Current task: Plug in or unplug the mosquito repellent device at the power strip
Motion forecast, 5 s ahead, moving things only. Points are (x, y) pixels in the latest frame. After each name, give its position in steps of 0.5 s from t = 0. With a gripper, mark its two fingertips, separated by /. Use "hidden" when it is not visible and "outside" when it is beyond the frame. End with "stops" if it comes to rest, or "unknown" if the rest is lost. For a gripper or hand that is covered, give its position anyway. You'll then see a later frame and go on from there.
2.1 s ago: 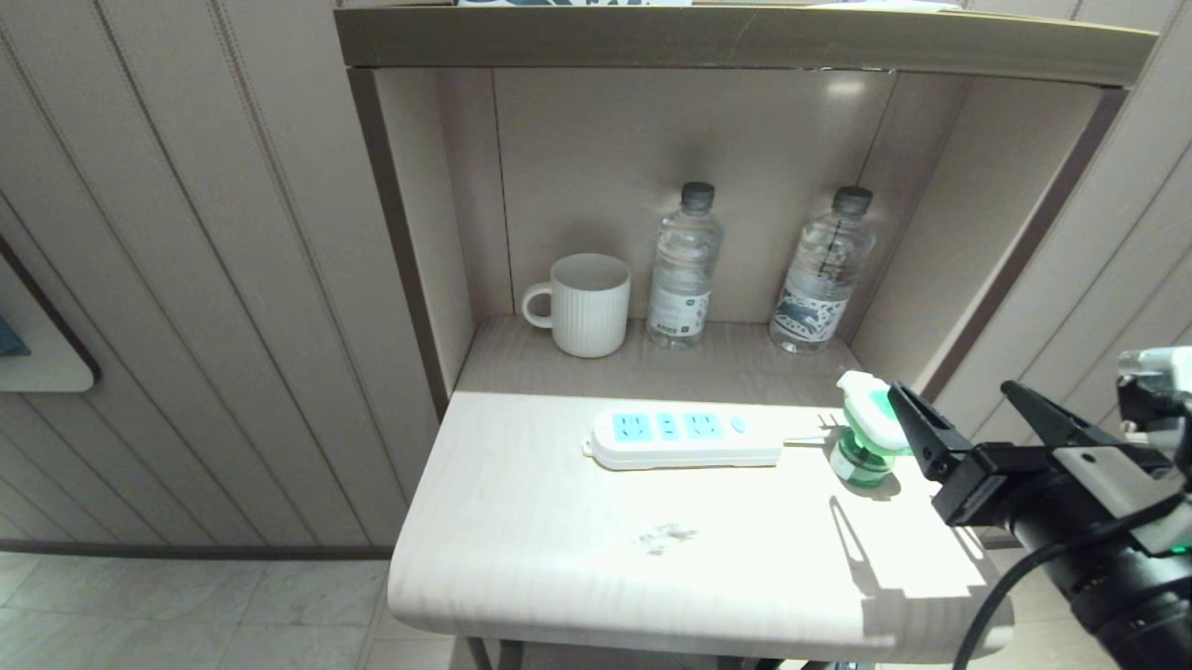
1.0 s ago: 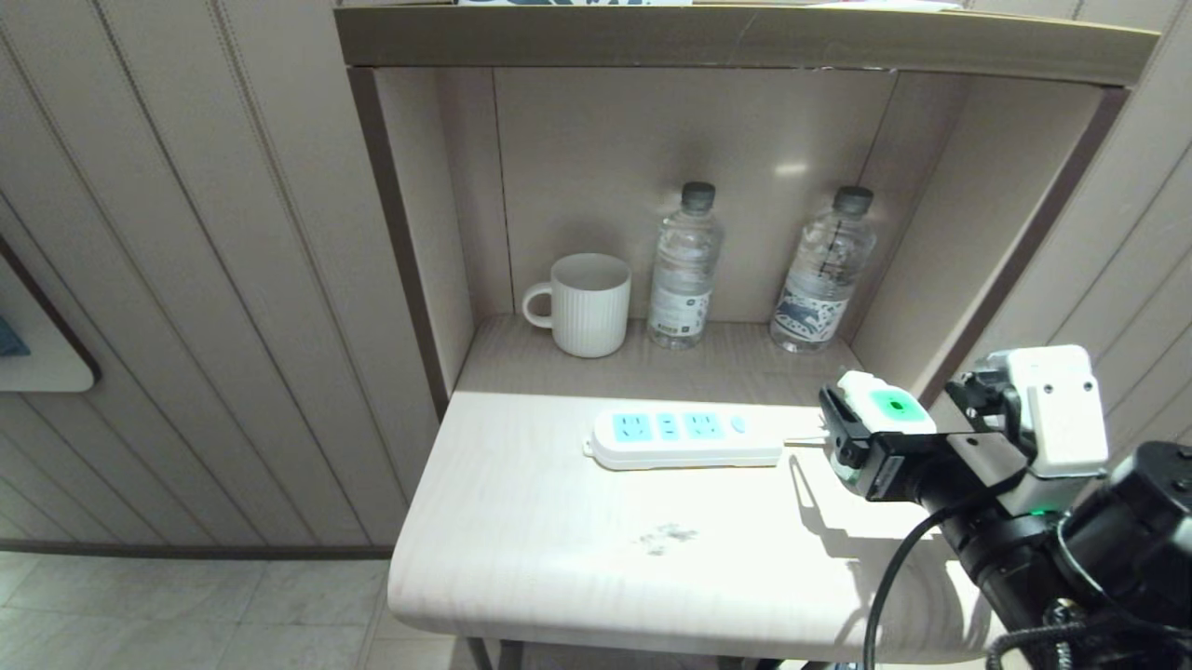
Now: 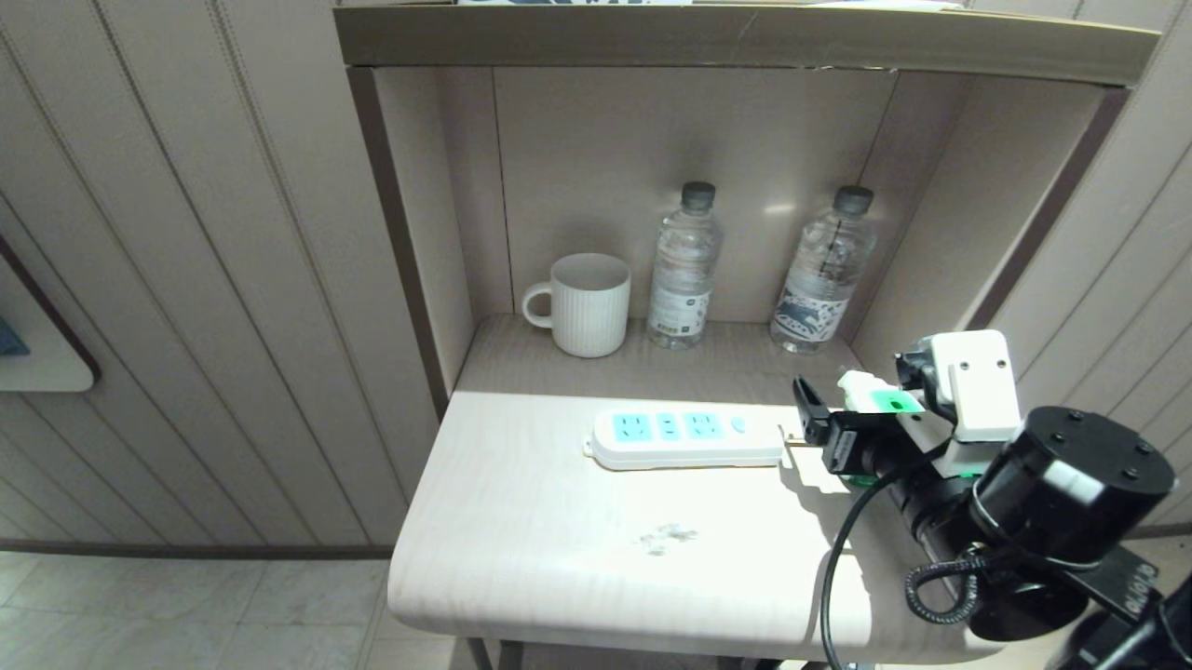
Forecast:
green and white mosquito repellent device: (872, 430) (870, 429) (868, 428) (871, 421) (896, 384) (926, 352) (954, 345) (929, 366) (961, 455) (961, 478) (951, 493)
robot's right gripper: (792, 383)/(908, 378) (791, 380)/(907, 376) (814, 384)/(885, 381) (820, 389)/(883, 387) (837, 345)/(907, 340) (855, 310)/(932, 294) (857, 309)/(929, 284) (806, 329)/(867, 298) (847, 462)/(892, 417) (845, 482)/(889, 435) (834, 494)/(875, 444)

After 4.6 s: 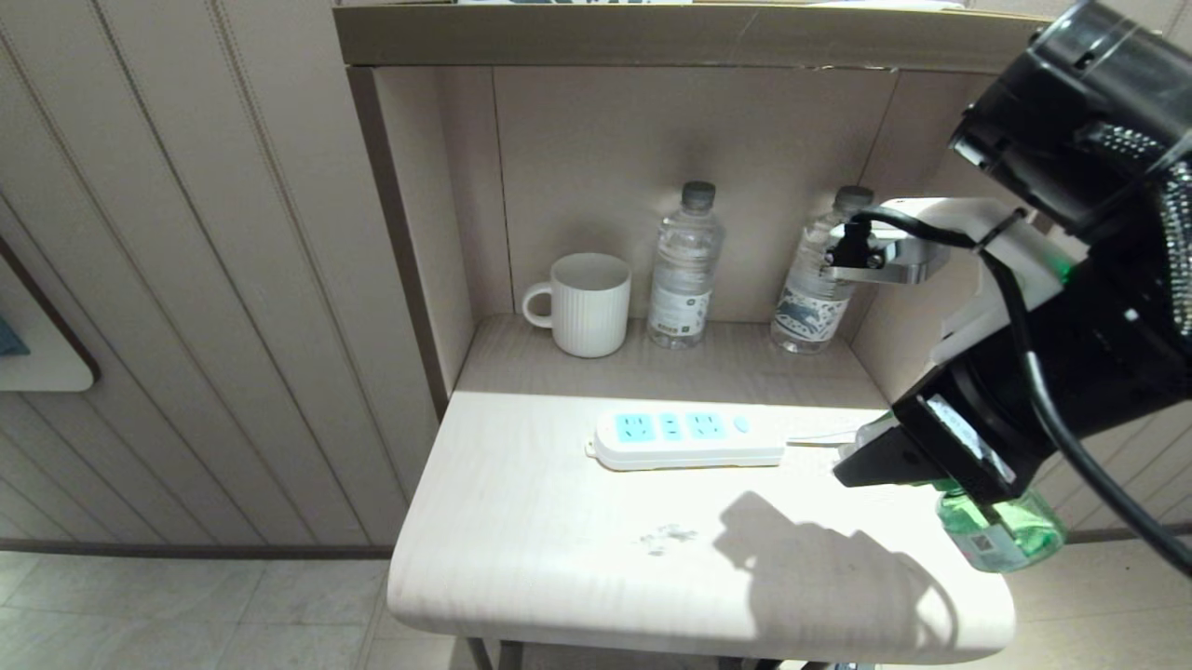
green and white mosquito repellent device: (959, 480) (949, 496) (953, 497) (949, 498) (946, 499) (933, 506) (912, 512) (886, 515) (849, 518) (783, 535) (709, 548)
white power strip: (689, 437) (689, 437) (689, 437) (688, 443) (680, 471) (671, 510) (664, 538) (660, 557) (658, 568) stops
robot's right gripper: (843, 483)/(886, 436) (832, 501)/(871, 450) (835, 500)/(875, 451) (835, 502)/(875, 453) (834, 505)/(874, 455) (830, 511)/(869, 462) (801, 508)/(842, 464) (787, 517)/(827, 474) (764, 525)/(804, 483) (714, 543)/(757, 509) (649, 554)/(694, 531)

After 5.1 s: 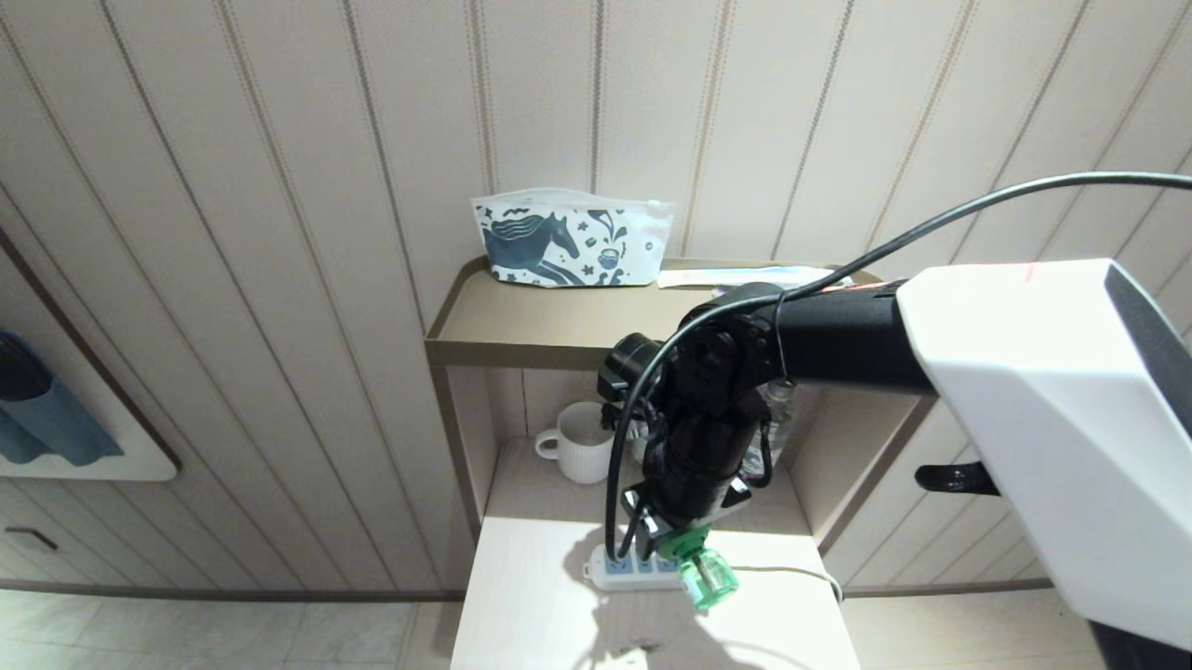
green and white mosquito repellent device: (689, 551) (675, 574) (682, 579) (690, 585) (702, 595) (696, 598) (680, 592) (661, 584) (645, 576) (646, 567) (635, 558)
robot's right gripper: (643, 559)/(688, 537) (632, 582)/(676, 560) (635, 586)/(678, 564) (651, 597)/(694, 575) (663, 609)/(707, 588) (654, 606)/(700, 588) (640, 596)/(686, 581) (616, 589)/(661, 577) (605, 576)/(649, 565) (609, 571)/(650, 555) (599, 564)/(640, 548)

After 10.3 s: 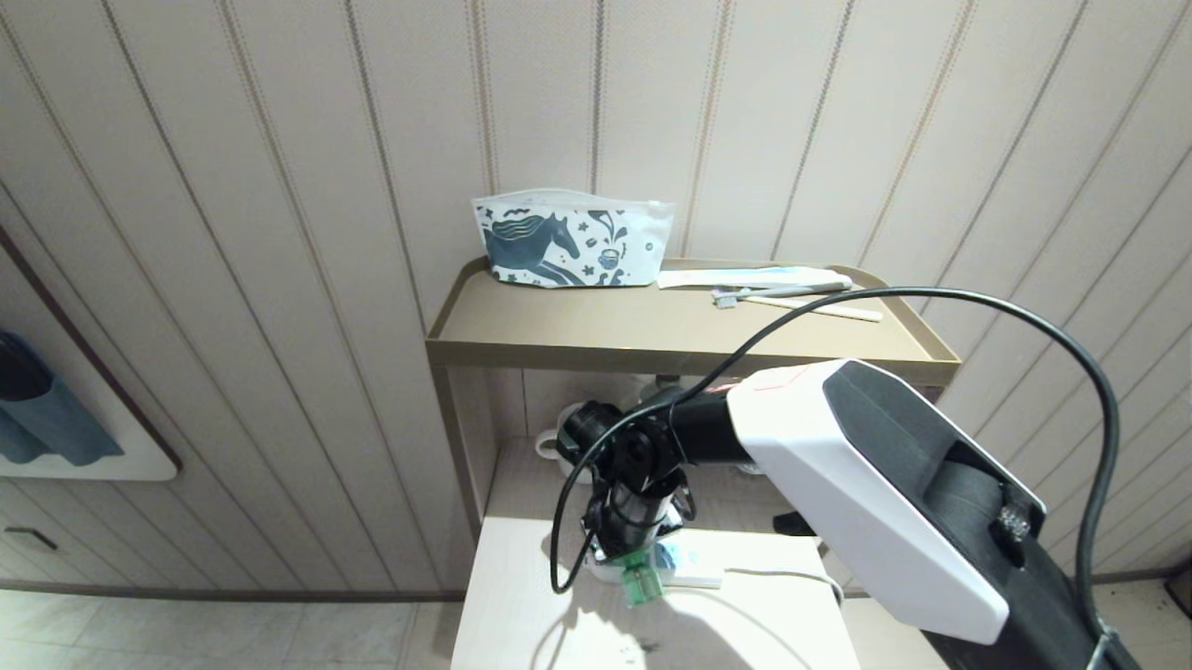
green and white mosquito repellent device: (633, 560) (649, 574) (658, 583) (652, 576) stops
robot's right gripper: (603, 564)/(642, 546) (617, 581)/(656, 561) (628, 597)/(668, 575) (618, 585)/(658, 565) (617, 582)/(657, 562) (613, 578)/(653, 559) (616, 576)/(656, 557) stops

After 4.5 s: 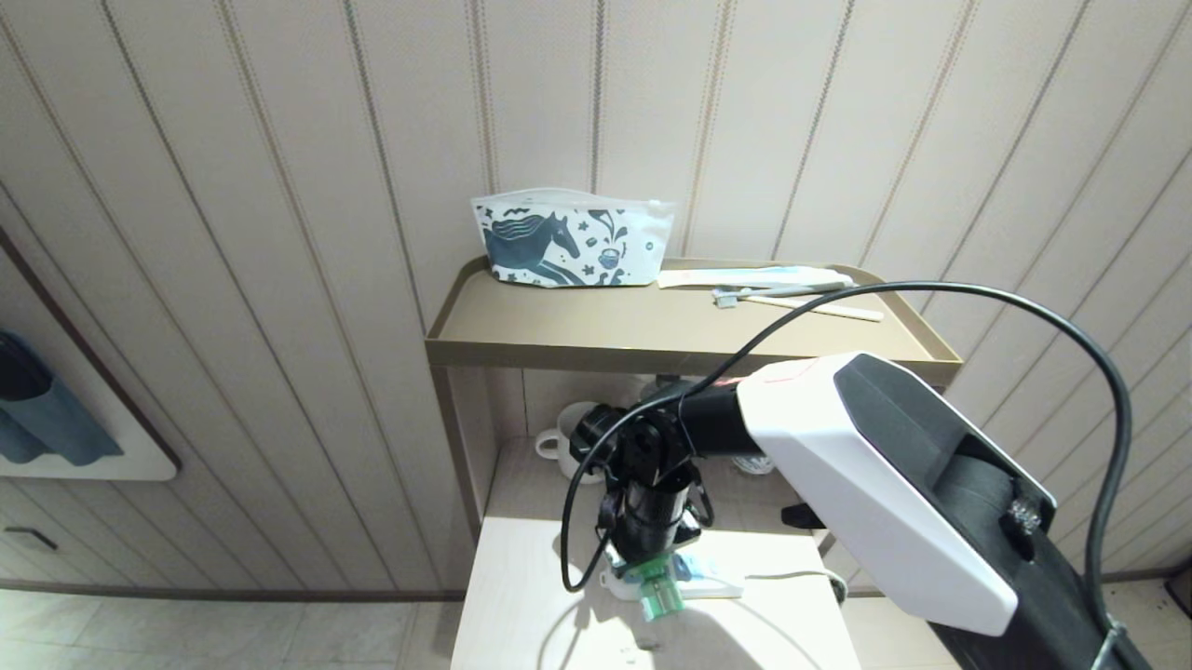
green and white mosquito repellent device: (652, 568) (652, 568) (654, 565) (656, 563) (659, 558) (666, 568) (670, 573) stops
robot's right gripper: (621, 576)/(660, 558) (623, 579)/(662, 560) (628, 574)/(667, 555) (626, 571)/(664, 552) (634, 568)/(673, 550) (639, 582)/(678, 564) (641, 591)/(681, 573) stops

